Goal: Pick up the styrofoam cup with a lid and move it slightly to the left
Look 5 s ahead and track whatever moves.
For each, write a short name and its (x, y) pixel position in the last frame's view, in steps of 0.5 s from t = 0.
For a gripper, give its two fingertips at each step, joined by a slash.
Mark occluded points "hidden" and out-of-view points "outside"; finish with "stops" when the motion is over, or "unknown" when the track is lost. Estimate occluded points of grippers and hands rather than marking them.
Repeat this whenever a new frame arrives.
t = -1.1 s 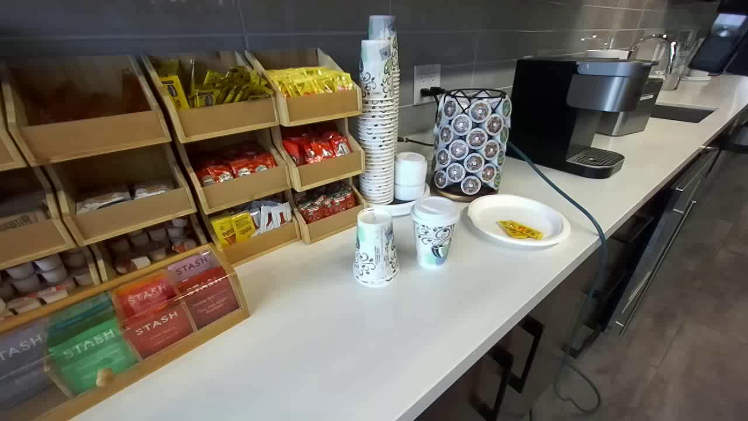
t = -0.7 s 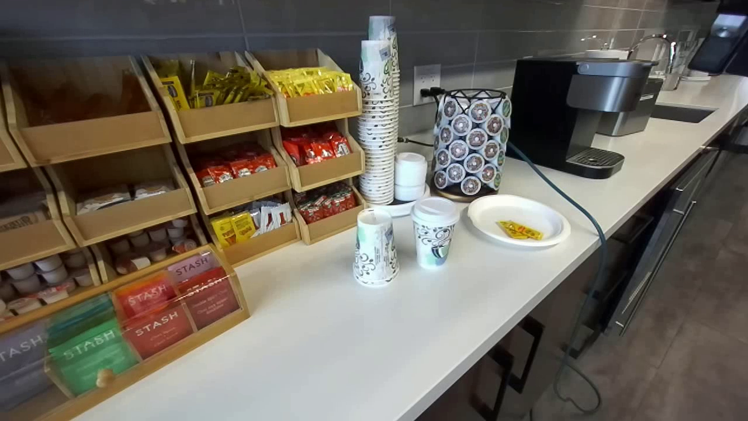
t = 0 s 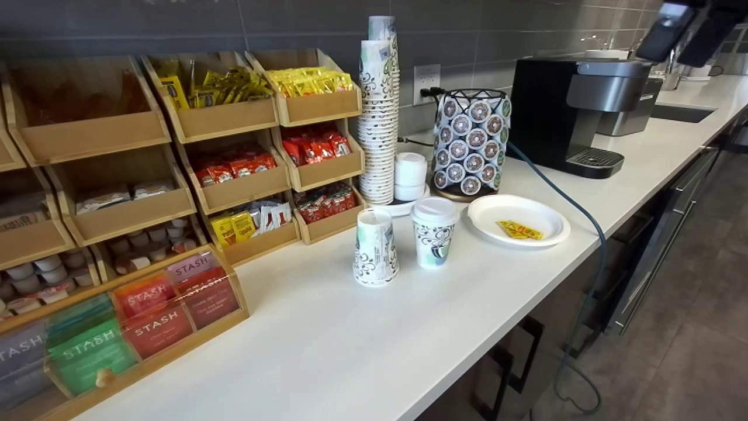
gripper: (684, 65)/(648, 62) (559, 103)/(514, 107) (501, 146)/(456, 154) (490, 149)/(445, 157) (482, 148)/(439, 157) (463, 172)/(423, 183) (454, 190)/(417, 201) (448, 196)/(411, 205) (447, 199)/(411, 209) stops

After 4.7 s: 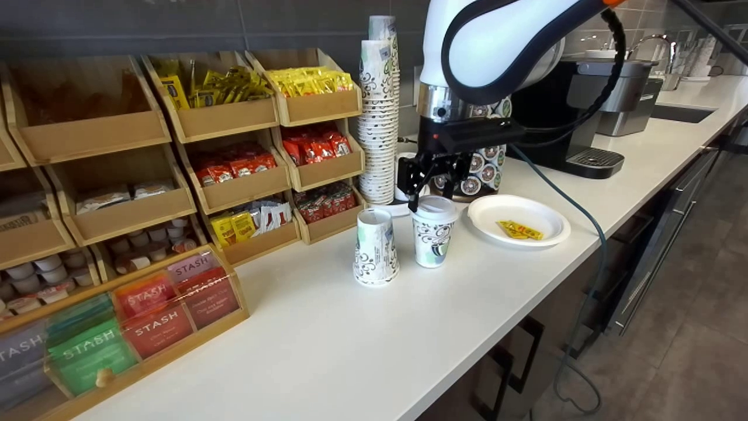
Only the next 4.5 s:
patterned cup with white lid: (434, 232) (431, 230) (440, 216) (450, 202) (454, 194) (449, 195) (446, 198) stops
gripper: (445, 201)/(415, 209) (444, 200)/(414, 209) (449, 188)/(419, 196) (468, 175)/(438, 180) (473, 165)/(443, 167) (465, 172)/(435, 173) (468, 171)/(431, 172) (471, 170)/(433, 174) (460, 156)/(425, 168) (444, 130)/(411, 144)

